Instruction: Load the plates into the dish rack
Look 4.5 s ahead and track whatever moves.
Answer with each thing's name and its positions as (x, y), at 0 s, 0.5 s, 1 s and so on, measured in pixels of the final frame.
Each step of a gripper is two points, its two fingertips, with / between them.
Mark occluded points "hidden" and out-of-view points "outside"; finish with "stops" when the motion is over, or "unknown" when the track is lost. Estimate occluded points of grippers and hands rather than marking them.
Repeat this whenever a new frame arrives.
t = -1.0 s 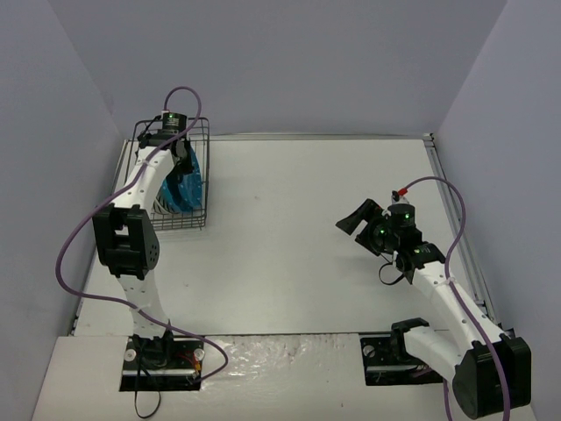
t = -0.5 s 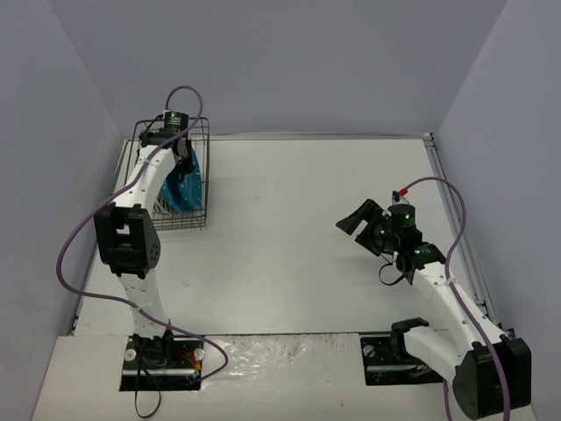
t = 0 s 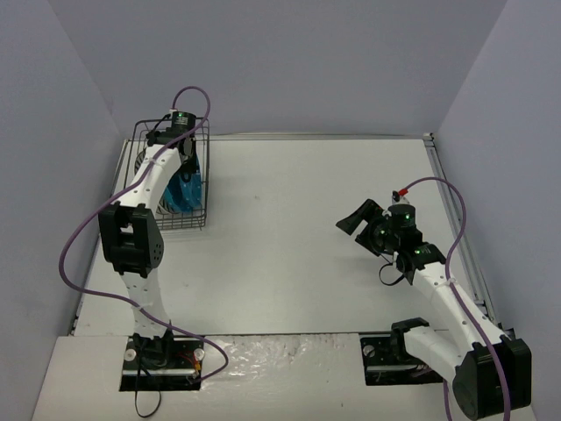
robot's left gripper: (179, 173)/(186, 173) (180, 173)/(187, 173) (181, 175)/(188, 175) (181, 176)/(188, 176) (178, 177)/(186, 177) (168, 173)/(179, 173) (163, 161)/(175, 161) (164, 149)/(181, 149) (206, 176)/(229, 177) (226, 176)/(255, 178)
robot's right gripper: (338, 224)/(356, 238) (338, 225)/(356, 239) (338, 227)/(356, 241) (338, 228)/(355, 241) (337, 228)/(355, 241) (337, 228)/(355, 241) (337, 228)/(355, 241) (337, 227)/(355, 241) (338, 186)/(361, 198) (337, 149)/(362, 158)

